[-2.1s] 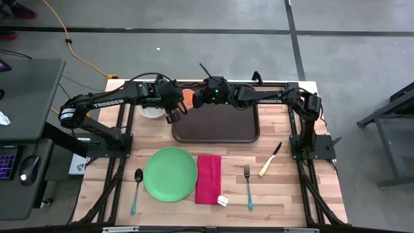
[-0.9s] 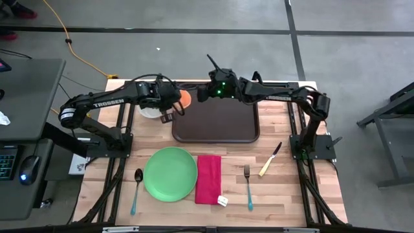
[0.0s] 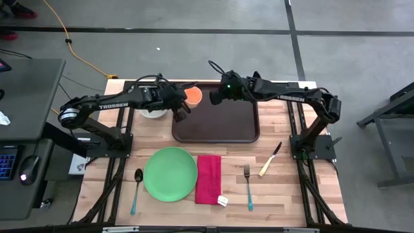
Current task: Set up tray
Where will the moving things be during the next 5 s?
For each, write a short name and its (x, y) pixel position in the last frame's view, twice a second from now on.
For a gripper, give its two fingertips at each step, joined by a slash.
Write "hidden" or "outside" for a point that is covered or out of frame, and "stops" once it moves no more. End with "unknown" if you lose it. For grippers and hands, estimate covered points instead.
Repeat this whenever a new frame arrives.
orange mug: (192, 96) (190, 88) stops

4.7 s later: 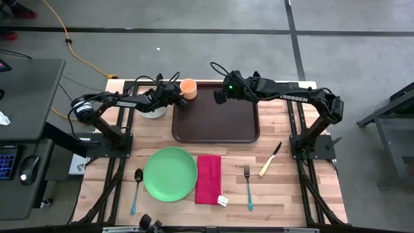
robot's left gripper: (181, 93)/(184, 95) (180, 88)/(183, 90) (173, 80)/(177, 83) (160, 85)/(164, 88) (153, 102)/(157, 105) (155, 119)/(158, 123) (153, 139)/(156, 143) (148, 148)/(152, 151) (152, 153)/(155, 157) (150, 154)/(155, 160) (145, 156)/(154, 163)
robot's right gripper: (226, 89)/(226, 89) (226, 89)/(226, 89) (225, 89)/(225, 89) (221, 97)/(221, 97) (216, 111)/(216, 111) (215, 115)/(215, 115) stops

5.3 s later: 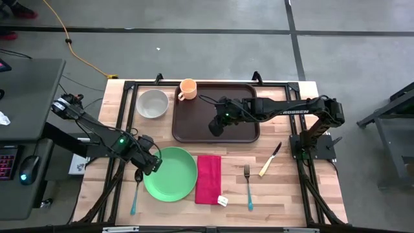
robot's right gripper: (214, 118)/(214, 118) (214, 119)/(214, 119) (214, 120)/(214, 120) (216, 118)/(216, 118) (230, 111)/(230, 111) (241, 123)/(241, 123) (248, 131)/(248, 131) (256, 134)/(256, 134) (259, 135)/(259, 135) stops

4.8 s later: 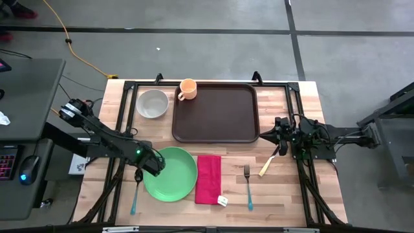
green plate: (170, 174) (171, 174) (172, 173) (174, 169) (174, 167) (174, 167) (174, 168) (178, 163) (185, 155) (190, 149) (200, 137)
robot's left gripper: (141, 162)/(154, 164) (146, 163)/(158, 165) (149, 164)/(155, 165) (151, 163)/(153, 163) (151, 161)/(151, 161) (150, 161)/(151, 161) (150, 162)/(150, 162) (154, 158)/(155, 158) (160, 152)/(160, 152) (165, 148)/(165, 148) (175, 134)/(175, 134)

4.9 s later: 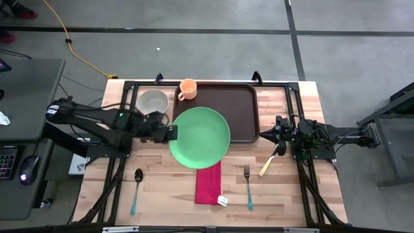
green plate: (199, 138) (203, 134) (207, 129) (210, 121) (215, 114) (219, 111) (220, 111) (219, 113) (218, 115) stops
robot's left gripper: (173, 136)/(173, 136) (179, 130)/(180, 130) (179, 128)/(180, 128) (184, 118)/(184, 118) (189, 113)/(189, 113) (195, 106)/(195, 106) (195, 107)/(195, 107) (193, 106)/(194, 106) (194, 109)/(194, 109) (193, 110)/(193, 110) (191, 106)/(192, 106)

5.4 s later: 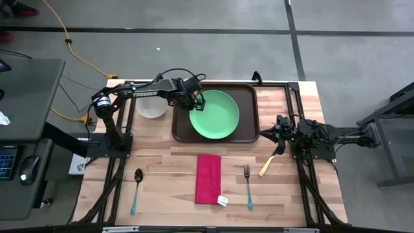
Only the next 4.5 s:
robot's left gripper: (192, 108)/(193, 108) (189, 108)/(190, 109) (189, 108)/(189, 108) (188, 107)/(189, 107) (187, 107)/(189, 107) (188, 107)/(189, 107) (189, 107)/(191, 107) (190, 116)/(192, 116) (189, 139)/(190, 140) (187, 147)/(189, 149)

